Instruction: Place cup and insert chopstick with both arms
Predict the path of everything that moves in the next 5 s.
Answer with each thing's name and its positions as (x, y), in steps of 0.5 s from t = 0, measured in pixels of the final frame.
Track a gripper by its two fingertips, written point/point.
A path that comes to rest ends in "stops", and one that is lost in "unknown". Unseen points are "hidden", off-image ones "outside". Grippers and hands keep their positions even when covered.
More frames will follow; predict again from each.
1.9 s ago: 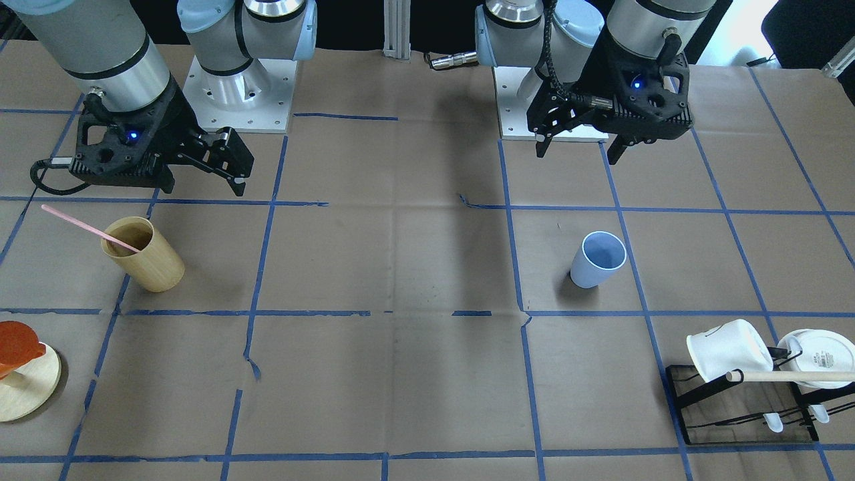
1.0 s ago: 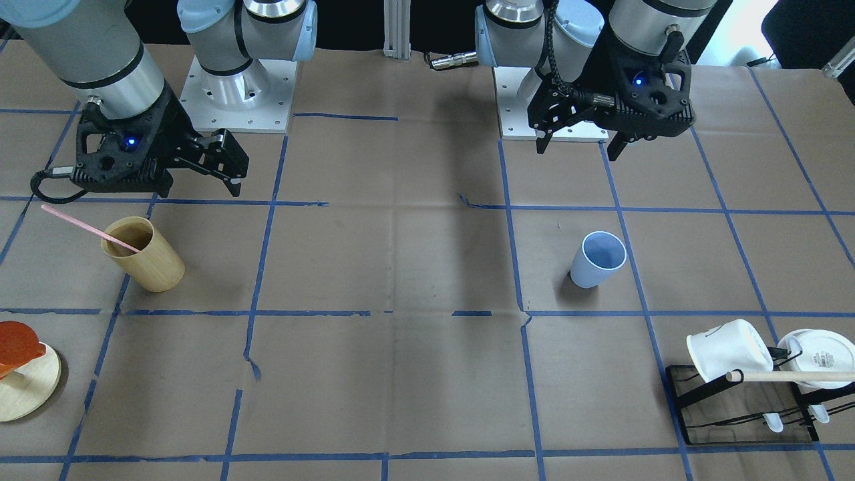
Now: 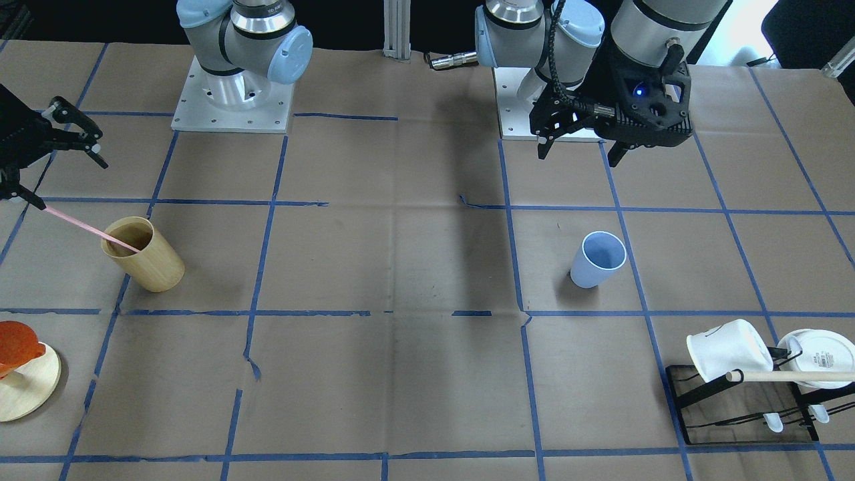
light blue cup: (597, 259) (597, 259) (597, 259) (597, 259) (597, 259) (595, 259) (591, 257) (585, 257) (564, 261) (489, 272) (424, 282)
pink chopstick: (106, 237) (106, 237) (106, 237) (106, 237) (106, 237) (105, 236) (105, 236) (100, 235) (88, 229) (83, 205) (82, 188)
robot's left gripper: (608, 163)/(544, 156) (630, 173)/(568, 165) (622, 203)/(567, 195) (609, 231)/(558, 226) (604, 241)/(555, 237) (596, 244)/(551, 241) (579, 247)/(557, 245) (573, 249)/(570, 249) (557, 253)/(554, 253) (478, 262)/(475, 263) (397, 275)/(394, 275)
robot's right gripper: (104, 166)/(46, 204) (87, 173)/(42, 218) (91, 191)/(54, 234) (97, 195)/(59, 238) (98, 198)/(65, 236) (93, 207)/(73, 231) (87, 215)/(76, 228) (78, 218)/(74, 223) (61, 211)/(57, 215) (57, 184)/(52, 188) (52, 160)/(47, 165)

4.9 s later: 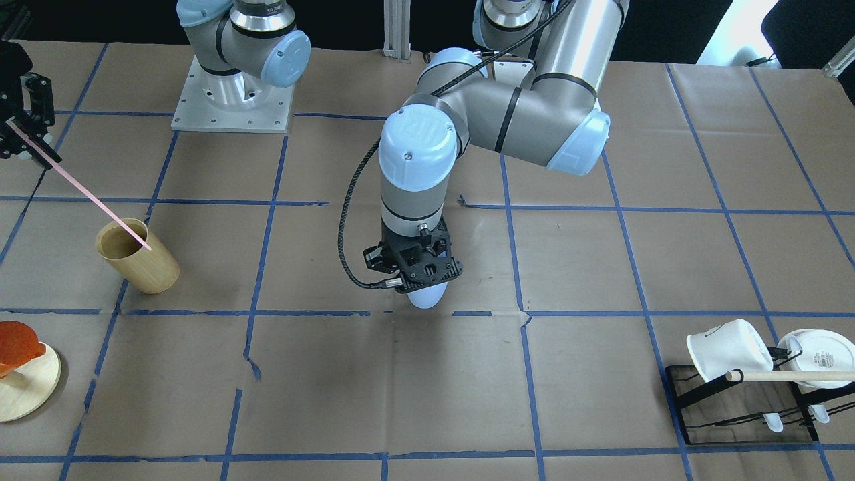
light blue cup: (426, 281) (415, 286) (403, 292) (393, 297) stops
pink chopstick: (79, 186) (100, 198) (121, 210) (145, 221) (192, 229) (249, 234) (322, 235) (360, 238) (375, 243) (380, 257) (383, 265)
robot's left gripper: (407, 272)/(404, 273) (378, 285)/(376, 285) (382, 287)/(370, 290) (412, 274)/(359, 279) (477, 243)/(413, 237) (552, 205)/(486, 198) (577, 186)/(513, 176) (583, 175)/(521, 164) (588, 174)/(525, 164) stops
robot's right gripper: (55, 162)/(49, 166) (49, 156)/(42, 160) (92, 167)/(86, 171) (121, 193)/(115, 197) (155, 204)/(149, 208) (232, 205)/(226, 209) (307, 201)/(302, 205) (351, 201)/(345, 205) (357, 207)/(352, 210) (363, 210)/(348, 220) (373, 209)/(321, 242)

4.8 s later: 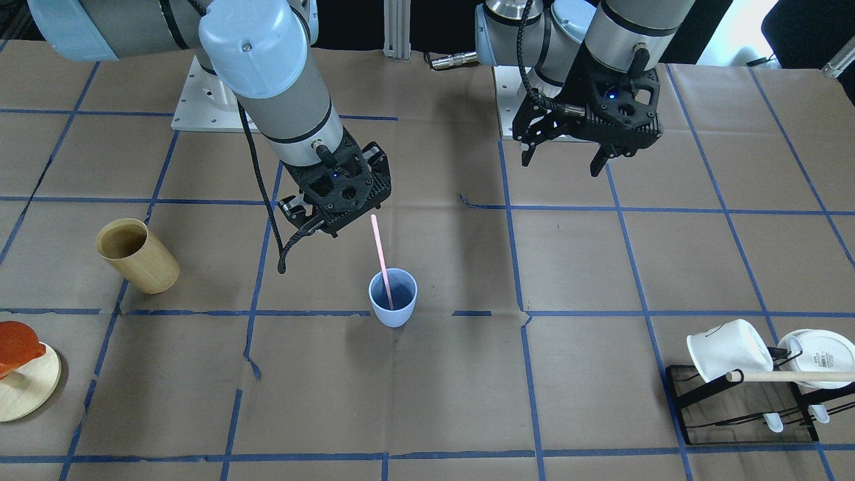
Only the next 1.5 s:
robot's right gripper: (373, 208)/(337, 231) (333, 217)/(272, 246) (259, 190)/(190, 198) (248, 177)/(181, 177)

